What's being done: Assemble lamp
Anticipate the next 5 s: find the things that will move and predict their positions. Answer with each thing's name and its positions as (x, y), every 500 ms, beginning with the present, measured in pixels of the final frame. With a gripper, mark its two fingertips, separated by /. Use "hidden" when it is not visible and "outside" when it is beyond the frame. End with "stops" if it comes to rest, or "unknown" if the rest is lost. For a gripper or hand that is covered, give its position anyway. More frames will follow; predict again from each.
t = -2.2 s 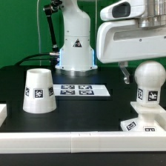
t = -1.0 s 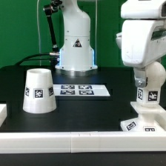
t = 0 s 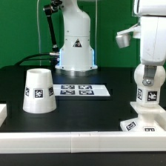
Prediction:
gripper: (149, 84)/(148, 78) (140, 83)/(154, 79) (137, 82)/(160, 80) (136, 81)/(164, 81) (137, 80)/outside (141, 79)/(163, 84) (142, 79)/(165, 84) (139, 79)/outside (136, 81)/outside (134, 82)/(164, 78) (138, 84)/(158, 79)

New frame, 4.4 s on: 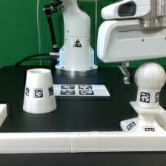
gripper: (133, 82)/(165, 79) (138, 84)/(160, 79) (148, 87)/(155, 79) (157, 87)/(149, 79) (155, 87)/(149, 80) (148, 86)/(155, 80) (143, 85)/(160, 81) (138, 84)/(164, 82) (135, 82)/(165, 84) (135, 82)/(165, 85) (138, 80)/(161, 85)

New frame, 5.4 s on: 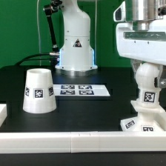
white lamp bulb: (150, 85) (152, 84) (145, 85) (143, 85) stops
white lamp base: (146, 122) (143, 120) (140, 121) stops
gripper: (142, 81)/(159, 86) (148, 80)/(160, 86) (146, 77)/(165, 84) (143, 75)/outside (137, 73)/outside (130, 74)/(163, 79) (99, 74)/(131, 77) (82, 74)/(114, 77) (46, 66)/(77, 69) (37, 67)/(66, 70) (41, 70)/(69, 73)

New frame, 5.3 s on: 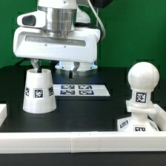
white lamp shade: (39, 92) (39, 92) (35, 90) (50, 85) (64, 79) (74, 75) (81, 69) (113, 56) (146, 43) (141, 53) (141, 68)
gripper: (41, 75)/(68, 77) (38, 78)/(60, 80) (48, 79)/(51, 80) (49, 80)/(51, 80) (76, 74)/(78, 74) (86, 61)/(88, 61) (90, 51)/(92, 51) (124, 20)/(127, 20) (162, 21)/(164, 21) (159, 34)/(161, 34) (164, 47)/outside

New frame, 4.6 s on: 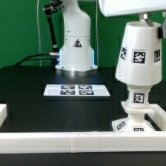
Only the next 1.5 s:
white lamp shade: (141, 55) (141, 71) (142, 87) (142, 90)
gripper: (158, 37)/(161, 37) (163, 50)/(165, 50) (155, 58)/(159, 58) (137, 56)/outside

